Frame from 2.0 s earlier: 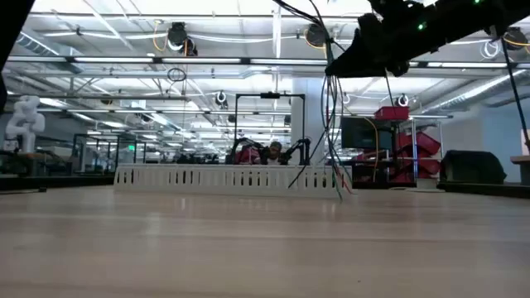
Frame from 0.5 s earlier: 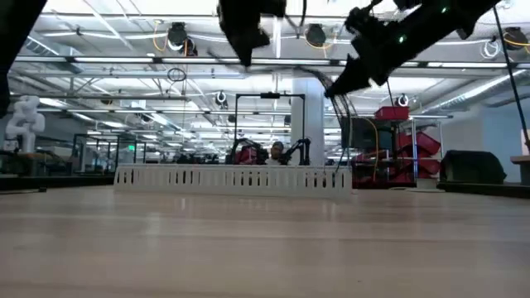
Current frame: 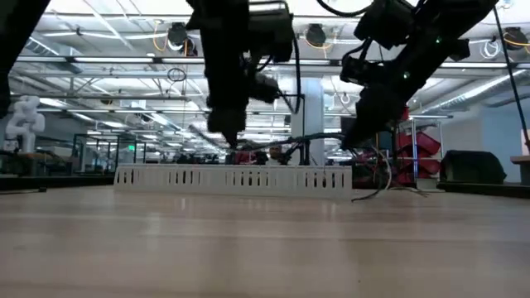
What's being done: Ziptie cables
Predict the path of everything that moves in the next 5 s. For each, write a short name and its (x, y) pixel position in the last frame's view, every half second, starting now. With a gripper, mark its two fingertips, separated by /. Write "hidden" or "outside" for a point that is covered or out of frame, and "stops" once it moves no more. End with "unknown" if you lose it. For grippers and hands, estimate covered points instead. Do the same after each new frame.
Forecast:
white slotted cable duct: (233, 180) (233, 180) (234, 181) (234, 181) (234, 181) (239, 182) (246, 182) (250, 182) (252, 183) (239, 183) (225, 182)
bundle of coloured cables: (303, 147) (283, 153) (278, 168) (273, 182) (273, 182) (278, 183) (287, 183) (291, 184) (293, 184) (281, 184) (268, 184)
left gripper: (232, 148)/(235, 148) (201, 151)/(205, 151) (187, 163)/(190, 163) (172, 175)/(176, 175) (173, 162)/(177, 161) (168, 155)/(172, 155) (158, 154)/(163, 153) (141, 157)/(146, 156) (119, 163)/(124, 162) (116, 159)/(122, 157) (163, 130)/(167, 129)
right gripper: (344, 150)/(341, 147) (316, 155)/(312, 151) (306, 164)/(303, 161) (297, 174)/(294, 171) (276, 143)/(273, 140) (284, 146)/(280, 143) (311, 171)/(306, 169) (312, 175)/(308, 173) (296, 166)/(293, 163) (290, 160)/(287, 157) (281, 151)/(279, 147)

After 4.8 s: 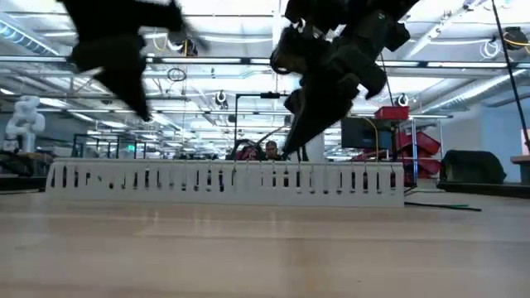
left gripper: (146, 122)/(150, 120) (189, 144)/(193, 142) (232, 166)/(235, 164) (233, 171)/(238, 165) (231, 176)/(237, 165) (234, 178)/(240, 167) (232, 181)/(240, 167) stops
right gripper: (285, 155)/(282, 151) (276, 145)/(273, 141) (267, 135)/(264, 130) (266, 137)/(263, 132) (256, 129)/(253, 125) (251, 151)/(248, 148) (243, 162)/(239, 159) (258, 171)/(254, 168) (260, 164)/(256, 162) (245, 146)/(241, 143) (246, 145)/(243, 142)

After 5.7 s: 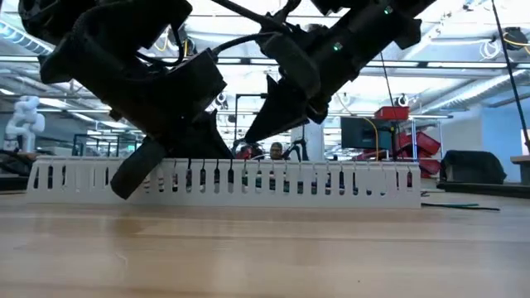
right gripper: (248, 144)/(244, 140) (250, 145)/(247, 141) (252, 145)/(249, 142) (254, 146)/(252, 142) (242, 153)/(239, 149) (232, 160)/(229, 156) (232, 164)/(229, 160) (238, 142)/(234, 138) (240, 135)/(236, 130) (237, 148)/(234, 143) (235, 161)/(231, 157)

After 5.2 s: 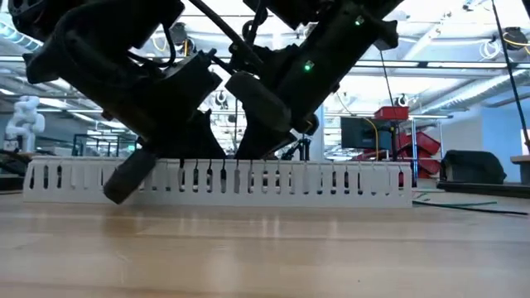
white slotted cable duct: (218, 182) (227, 180) (234, 180) (223, 177) (233, 178) stops
bundle of coloured cables: (286, 185) (295, 186) (301, 187) (279, 182) stops
long white duct cover: (371, 189) (371, 189) (371, 189) (371, 189) (371, 189) (371, 189) (371, 189) (373, 180) (383, 138) (400, 165) (409, 194)
left gripper: (223, 182)/(231, 166) (228, 174)/(237, 158) (231, 169)/(238, 152) (231, 146)/(236, 128) (212, 142)/(216, 126) (192, 140)/(195, 130) (182, 125)/(184, 122) (191, 124)/(194, 121) (231, 101)/(234, 97) (287, 115)/(289, 111) (300, 141)/(303, 138)
right gripper: (234, 166)/(230, 162) (268, 179)/(264, 175) (264, 107)/(260, 102) (298, 133)/(295, 130) (320, 158)/(316, 156) (330, 174)/(324, 172) (339, 187)/(331, 185) (369, 173)/(362, 171) (407, 114)/(403, 112) (420, 86)/(417, 84) (395, 127)/(388, 125)

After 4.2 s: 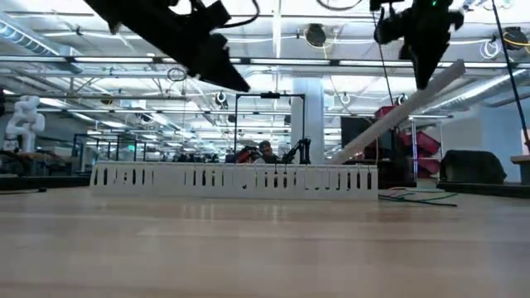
long white duct cover: (388, 122) (409, 194) (409, 194) (403, 194) (395, 181) (385, 160) (380, 151) (392, 184) (387, 192) (386, 180) (385, 169)
left gripper: (247, 92)/(250, 88) (313, 130)/(316, 126) (291, 149)/(294, 146) (284, 150)/(287, 146) (284, 146)/(287, 142) (287, 139)/(290, 134) (291, 136)/(294, 131) (295, 145)/(298, 141) (291, 144)/(294, 141) (295, 144)/(299, 141) (300, 145)/(303, 141)
right gripper: (422, 90)/(419, 88) (419, 83)/(416, 81) (378, 157)/(369, 155) (385, 182)/(378, 180) (385, 177)/(379, 174) (380, 152)/(375, 148) (374, 125)/(369, 121) (370, 116)/(362, 112) (402, 185)/(385, 183) (399, 173)/(387, 171) (395, 161)/(389, 158)

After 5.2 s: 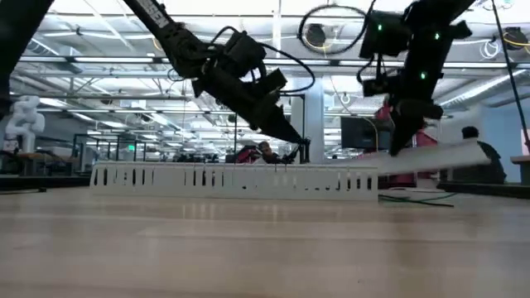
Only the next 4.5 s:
long white duct cover: (384, 164) (376, 154) (361, 156) (371, 122) (406, 87) (405, 75) (404, 70) (414, 97) (416, 124) (415, 128)
left gripper: (301, 145)/(305, 142) (314, 160)/(317, 156) (316, 163)/(319, 159) (325, 120)/(327, 113) (346, 73)/(347, 60) (348, 61)/(349, 48) (349, 55)/(350, 42) (304, 96)/(305, 81) (303, 151)/(304, 140) (298, 174)/(302, 168)
right gripper: (394, 156)/(390, 153) (389, 144)/(385, 141) (385, 136)/(381, 132) (381, 66)/(372, 66) (414, 54)/(389, 63) (385, 61)/(369, 65) (378, 70)/(365, 90) (400, 106)/(389, 111) (406, 140)/(394, 140) (404, 145)/(393, 146)

